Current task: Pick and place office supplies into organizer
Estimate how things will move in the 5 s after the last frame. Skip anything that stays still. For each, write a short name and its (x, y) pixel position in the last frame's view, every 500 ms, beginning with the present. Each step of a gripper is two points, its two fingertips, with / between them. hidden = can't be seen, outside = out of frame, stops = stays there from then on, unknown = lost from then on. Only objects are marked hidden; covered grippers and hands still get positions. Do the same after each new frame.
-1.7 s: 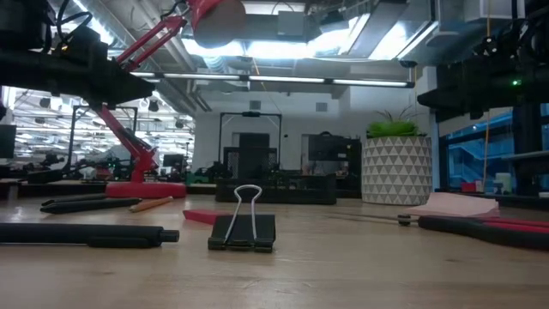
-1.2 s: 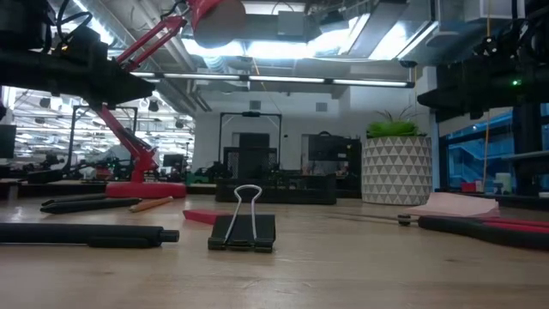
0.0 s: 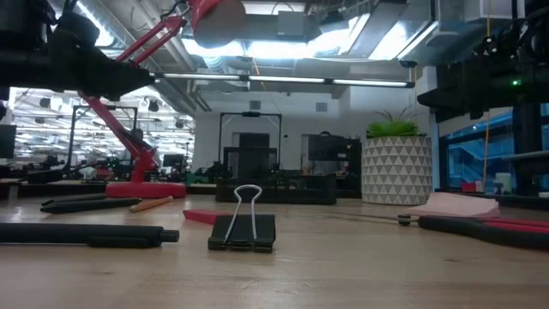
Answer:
pink eraser: (210, 217) (210, 217) (210, 217) (210, 217) (210, 217) (210, 217) (210, 217) (210, 217) (210, 217) (209, 216) (222, 188)
robot's left gripper: (154, 80)/(148, 74) (156, 50)/(145, 41) (188, 62)/(181, 55) (215, 68)/(207, 61) (239, 98)/(227, 97) (231, 155)/(210, 156) (224, 193)/(200, 196) (219, 218)/(194, 224) (215, 218)/(199, 222) (221, 215)/(209, 218) (233, 181)/(223, 182)

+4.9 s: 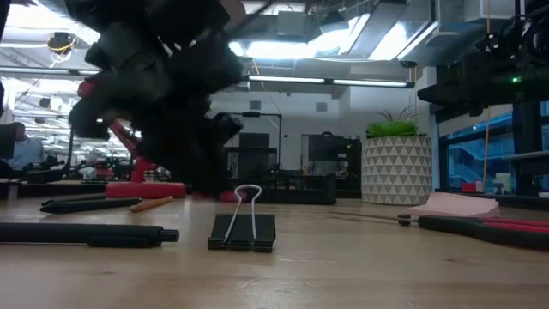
pink eraser: (219, 196) (245, 138) (245, 142) (244, 150) (243, 178) hidden hidden hidden hidden hidden hidden
robot's left gripper: (230, 192)/(219, 193) (251, 128)/(250, 132) (248, 139)/(248, 144) (246, 147)/(247, 151) (247, 174)/(247, 179) (246, 174)/(246, 180) (246, 173)/(246, 180) (253, 135)/(256, 139) (201, 162)/(206, 164) (174, 177)/(184, 177) (168, 183)/(180, 182)

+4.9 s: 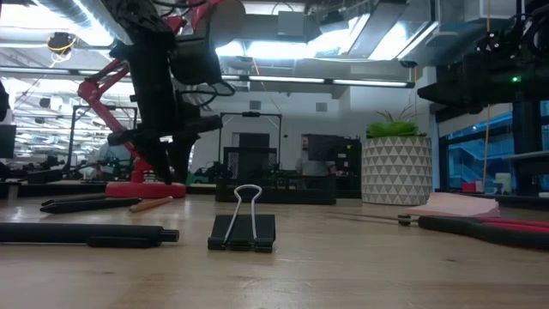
orange pencil: (151, 204) (151, 204) (151, 204) (150, 204) (113, 203) (90, 201) (91, 201) (92, 201) (91, 201) (94, 200) (111, 197)
black pen: (90, 205) (90, 205) (90, 205) (90, 205) (73, 203) (60, 200) stops
black pen: (76, 200) (76, 200) (76, 200) (76, 200) (63, 199) (54, 198) stops
robot's left gripper: (171, 183)/(183, 182) (162, 185)/(175, 184) (164, 199)/(176, 198) (159, 205)/(171, 205) (151, 207)/(155, 207) (156, 209)/(157, 209) (158, 210)/(157, 210) (171, 207)/(169, 209) (161, 208)/(160, 210) (165, 208)/(165, 209) (172, 203)/(171, 203)

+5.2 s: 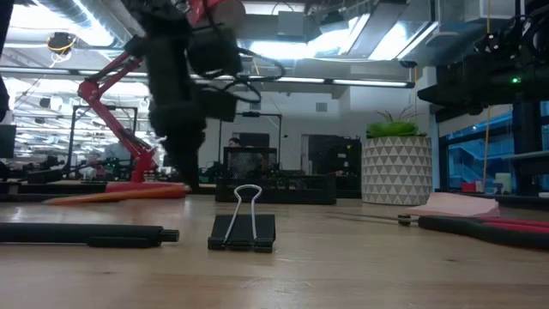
orange pencil: (118, 196) (224, 133) (257, 90) (257, 119) (257, 140) (259, 151) (261, 160) stops
robot's left gripper: (197, 185)/(197, 186) (278, 84)/(278, 83) (284, 34)/(284, 34) (281, 71)/(281, 71) (283, 108)/(283, 108) (282, 125)/(283, 125) (281, 121)/(284, 121) (273, 79)/(273, 77) (180, 118)/(178, 117) (135, 168)/(133, 168) (133, 180)/(131, 182)

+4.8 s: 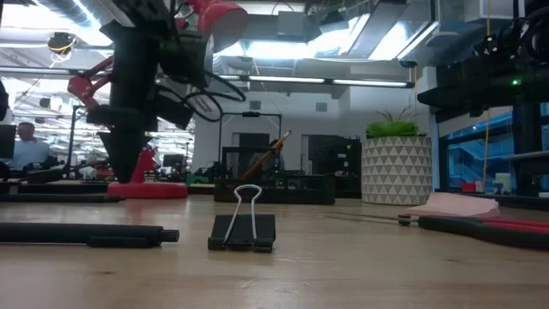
robot's left gripper: (128, 180)/(126, 182) (137, 180)/(134, 182) (137, 181)/(132, 183) (126, 195)/(122, 198) (122, 201)/(119, 203) (120, 202)/(120, 202) (138, 193)/(138, 193) (121, 188)/(121, 188) (115, 191)/(114, 193) (106, 205)/(104, 208) (105, 205)/(104, 208)

